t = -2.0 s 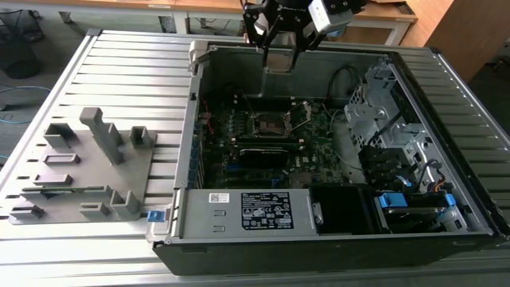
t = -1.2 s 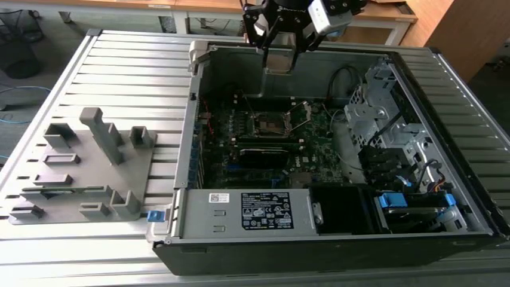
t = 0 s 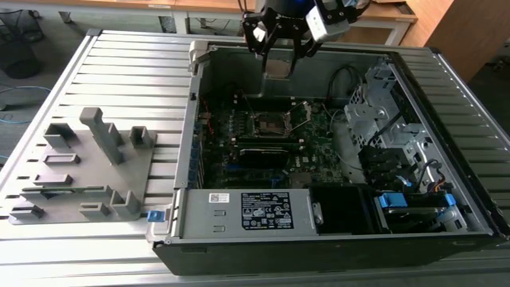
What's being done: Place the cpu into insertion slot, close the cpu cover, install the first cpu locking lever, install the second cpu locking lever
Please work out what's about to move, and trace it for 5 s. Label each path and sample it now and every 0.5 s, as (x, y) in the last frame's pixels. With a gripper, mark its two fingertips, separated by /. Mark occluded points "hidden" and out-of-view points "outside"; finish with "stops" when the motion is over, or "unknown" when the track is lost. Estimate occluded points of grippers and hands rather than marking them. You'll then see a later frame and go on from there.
square silver CPU: (277, 69) (277, 71) (277, 73) (277, 73) (276, 74) (276, 75) (276, 76) stops

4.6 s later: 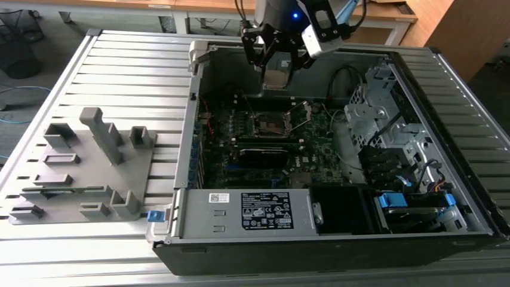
square silver CPU: (276, 79) (275, 79) (275, 80) (275, 80) (275, 81) (275, 82) (274, 82) (274, 83) (274, 85) stops

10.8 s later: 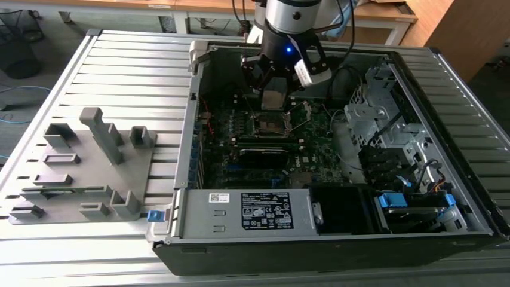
gripper: (282, 110)/(262, 110) (281, 112)/(261, 112) (281, 114)/(262, 114) (281, 116)/(261, 116) stops

